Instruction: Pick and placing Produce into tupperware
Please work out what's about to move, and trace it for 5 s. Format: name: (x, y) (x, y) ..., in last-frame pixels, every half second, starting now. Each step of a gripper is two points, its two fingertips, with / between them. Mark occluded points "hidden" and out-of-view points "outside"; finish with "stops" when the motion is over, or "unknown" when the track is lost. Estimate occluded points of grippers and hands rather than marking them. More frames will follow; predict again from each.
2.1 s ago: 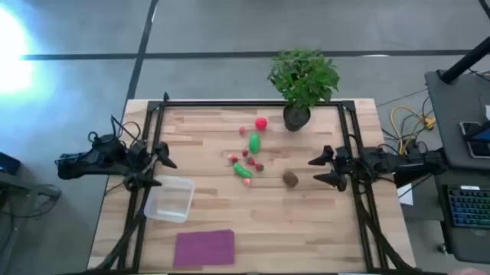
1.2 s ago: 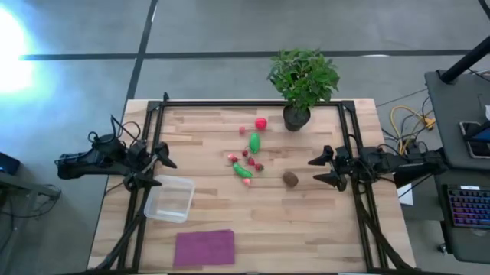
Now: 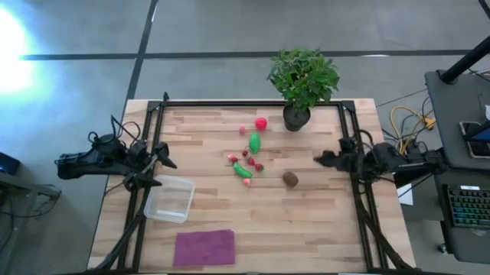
robot's left gripper: (179, 169)/(166, 185) (179, 169)/(166, 185) (179, 168)/(166, 183) (147, 141)/(130, 161) (185, 148)/(183, 164) (180, 157)/(172, 175) (184, 163)/(182, 180) (186, 163)/(185, 180) (186, 161)/(184, 179) (183, 167)/(182, 184) (183, 171)/(182, 188)
robot's right gripper: (324, 158)/(313, 157) (322, 134)/(316, 134) (315, 136)/(310, 139) (316, 135)/(310, 138) (316, 135)/(310, 138) (315, 136)/(310, 138) (314, 136)/(309, 138) (314, 137)/(309, 139) (313, 138)/(309, 139) (311, 141)/(307, 143) (310, 143)/(306, 145)

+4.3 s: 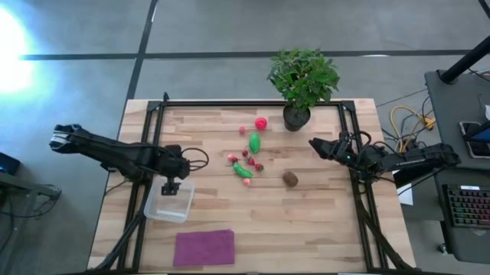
robot's left gripper: (183, 166)/(182, 183) (182, 170)/(182, 187) (183, 172)/(183, 188) (193, 164)/(194, 181) (212, 149)/(213, 169) (232, 147)/(237, 162) (241, 142)/(250, 153) (235, 126)/(245, 136) (237, 127)/(240, 141) (241, 118)/(245, 129) (241, 123)/(244, 134)
robot's right gripper: (312, 139)/(308, 141) (310, 143)/(306, 145) (309, 144)/(306, 146) (306, 152)/(303, 154) (300, 154)/(302, 152) (312, 150)/(319, 146) (319, 153)/(325, 148) (320, 150)/(326, 146) stops

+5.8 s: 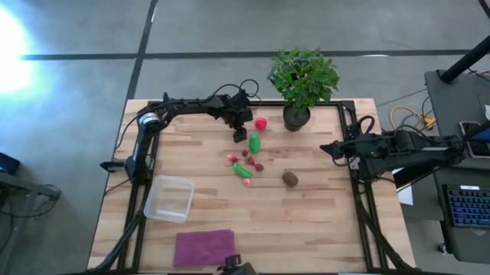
robot's left gripper: (245, 125)/(247, 133) (243, 130)/(244, 136) (244, 130)/(245, 134) (238, 130)/(238, 134) (205, 145)/(206, 150) (184, 189)/(185, 194) (170, 193)/(171, 198) (165, 190)/(172, 200) (221, 131)/(229, 139) (233, 129)/(237, 138) (234, 145)/(232, 156)
robot's right gripper: (320, 146)/(329, 145) (321, 147)/(330, 145) (321, 148)/(331, 145) (321, 148)/(331, 145) (321, 152)/(330, 147) (321, 157)/(329, 151) stops

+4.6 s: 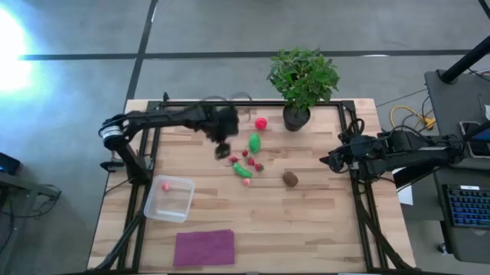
small pink toy fruit: (230, 157) (230, 157) hidden hidden hidden hidden hidden hidden hidden (159, 211) (159, 211)
robot's left gripper: (226, 137)/(228, 148) (233, 147)/(232, 158) (233, 152)/(232, 162) (232, 154)/(231, 161) (234, 155)/(233, 161) (233, 155)/(233, 160) (225, 152)/(225, 155) (178, 178)/(181, 183) (202, 181)/(205, 193) (230, 180)/(228, 188) (247, 179)/(245, 185)

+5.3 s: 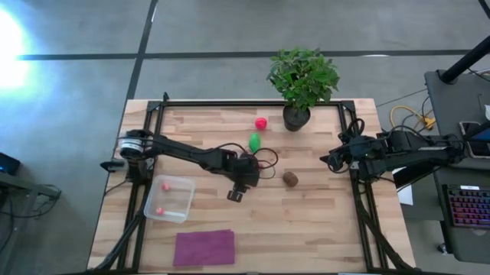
robot's left gripper: (253, 181)/(251, 188) (251, 179)/(249, 186) (246, 180)/(245, 186) (248, 179)/(246, 185) (248, 179)/(247, 184) (244, 176)/(243, 181) (196, 174)/(198, 178) (172, 188)/(177, 191) (191, 185)/(198, 194) (216, 157)/(226, 159) (233, 160)/(244, 162)

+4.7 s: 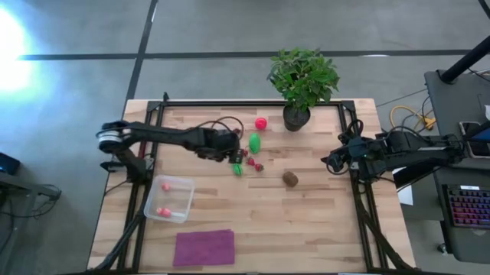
green toy pea pod: (237, 165) (237, 165) (235, 164) (233, 161) (192, 165) (178, 185) (177, 194) (177, 198) (177, 202) stops
robot's left gripper: (226, 156)/(236, 158) (234, 162)/(244, 164) (233, 164)/(240, 166) (235, 164)/(240, 165) (195, 162)/(200, 165) (171, 185)/(177, 186) (174, 197)/(180, 198) (190, 188)/(200, 195) (226, 139)/(228, 149) (231, 126)/(229, 135) (240, 124)/(238, 132)

